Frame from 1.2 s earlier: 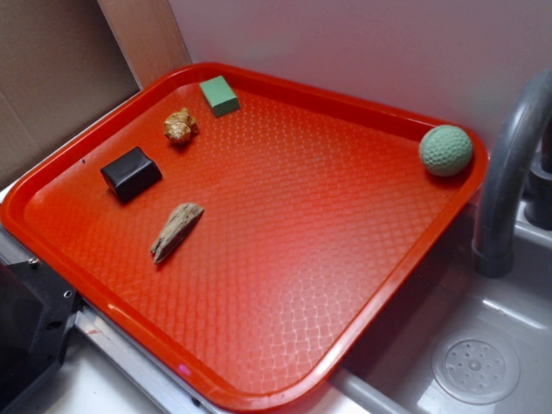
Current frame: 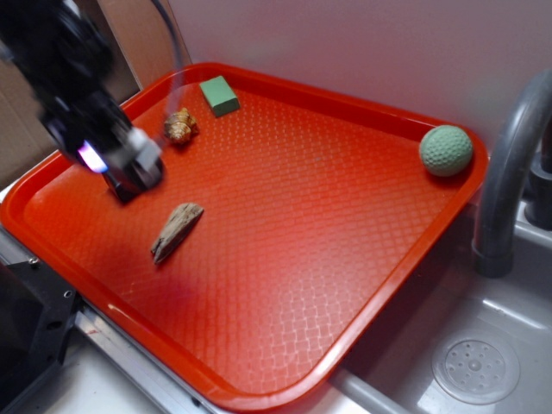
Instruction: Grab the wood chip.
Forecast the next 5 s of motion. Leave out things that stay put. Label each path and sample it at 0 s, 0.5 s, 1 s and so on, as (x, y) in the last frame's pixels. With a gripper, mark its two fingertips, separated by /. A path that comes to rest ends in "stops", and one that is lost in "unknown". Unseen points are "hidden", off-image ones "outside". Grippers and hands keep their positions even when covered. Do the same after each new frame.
brown wood chip: (176, 231) (175, 230) (175, 230) (170, 230) (153, 230) (150, 231) (145, 233) stops
robot's right gripper: (117, 162)/(158, 176) (154, 211)/(199, 227) (167, 208)/(212, 225) (179, 204)/(216, 218) (181, 205)/(202, 214) (181, 204)/(202, 213) (166, 177)/(181, 184) (112, 56)/(125, 60) (103, 142)/(132, 158) (131, 198)/(167, 223) (127, 219)/(160, 250)

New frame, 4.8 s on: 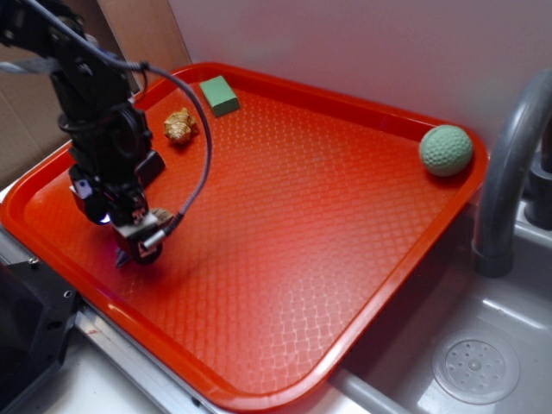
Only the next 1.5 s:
brown wood chip: (143, 235) (141, 235) (137, 228) (132, 217)
robot's right gripper: (125, 215)/(159, 244) (139, 223)/(170, 254) (146, 226)/(165, 243) (143, 222)/(160, 238)

